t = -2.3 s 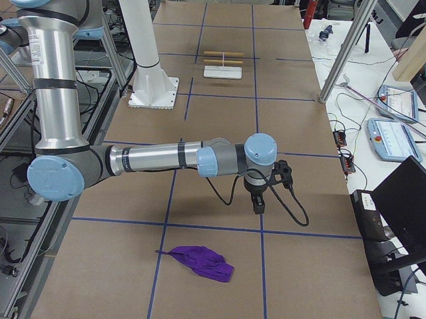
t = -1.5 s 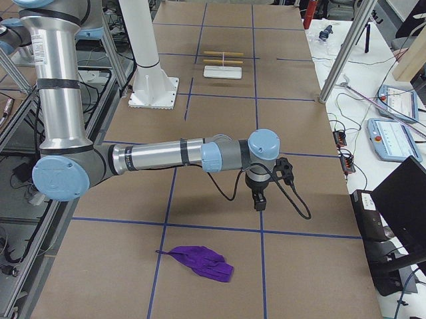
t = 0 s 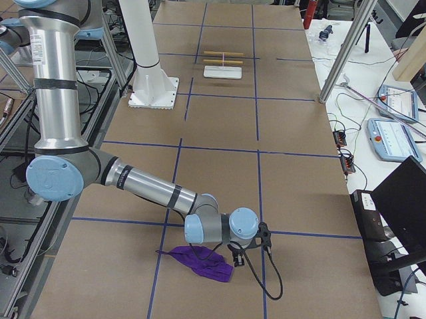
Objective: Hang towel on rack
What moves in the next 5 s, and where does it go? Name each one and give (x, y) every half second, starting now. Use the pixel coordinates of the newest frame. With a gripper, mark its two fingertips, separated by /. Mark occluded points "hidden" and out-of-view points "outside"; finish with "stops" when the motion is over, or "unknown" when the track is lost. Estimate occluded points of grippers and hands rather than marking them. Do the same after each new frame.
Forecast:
purple towel: (202, 262) (202, 262) (202, 262) (202, 262) (202, 262) (201, 261) (210, 232) (228, 170) (243, 115) (238, 96) (234, 78)
robot's left gripper: outside outside outside outside outside outside outside outside outside (250, 19)/(253, 17) (246, 36)/(251, 34)
robot's right gripper: (233, 241)/(236, 260) (226, 262)/(227, 280) (224, 266)/(224, 282) (224, 265)/(225, 281) (224, 262)/(224, 277) (225, 266)/(225, 266) (235, 226)/(235, 226) (249, 150)/(249, 150) (251, 76)/(251, 76) (241, 46)/(241, 47) (238, 36)/(238, 37)

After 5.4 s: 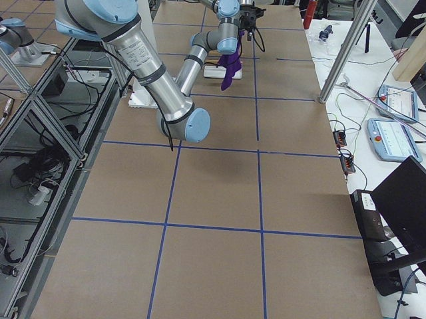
purple towel: (230, 64) (230, 64) (230, 65) (231, 68) (231, 71) (229, 69) (225, 65) (221, 61) stops
robot's left gripper: (240, 44)/(249, 41) (236, 46)/(248, 44) (236, 48)/(243, 47) (239, 49)/(239, 49) (235, 47)/(235, 47) (223, 41)/(224, 41) (223, 30)/(223, 30) (227, 31)/(227, 30) (228, 30)/(233, 27) (239, 22)/(242, 19) (249, 10)/(249, 11)
robot's right gripper: (236, 36)/(236, 36) (235, 36)/(235, 37) (235, 36)/(235, 37) (234, 37)/(235, 37) (234, 37)/(237, 48) (236, 41)/(239, 59) (237, 45)/(240, 62) (238, 49)/(241, 66) (242, 60)/(244, 78) (260, 100)/(259, 119) (273, 151)/(275, 170)

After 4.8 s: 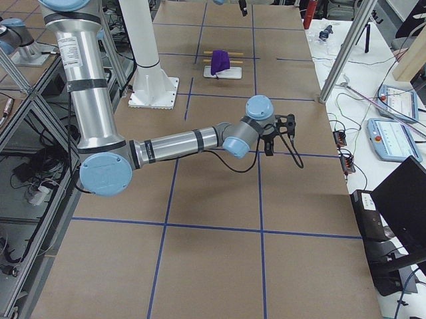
robot's left gripper: (245, 16)/(247, 14) outside/(251, 3) outside outside outside outside outside outside stops
robot's right gripper: (271, 131)/(271, 151) (272, 174)/(277, 195) (255, 200)/(263, 223) (236, 209)/(242, 233) (231, 213)/(238, 236) (230, 214)/(237, 237) (230, 213)/(237, 236) (231, 213)/(238, 235) stops

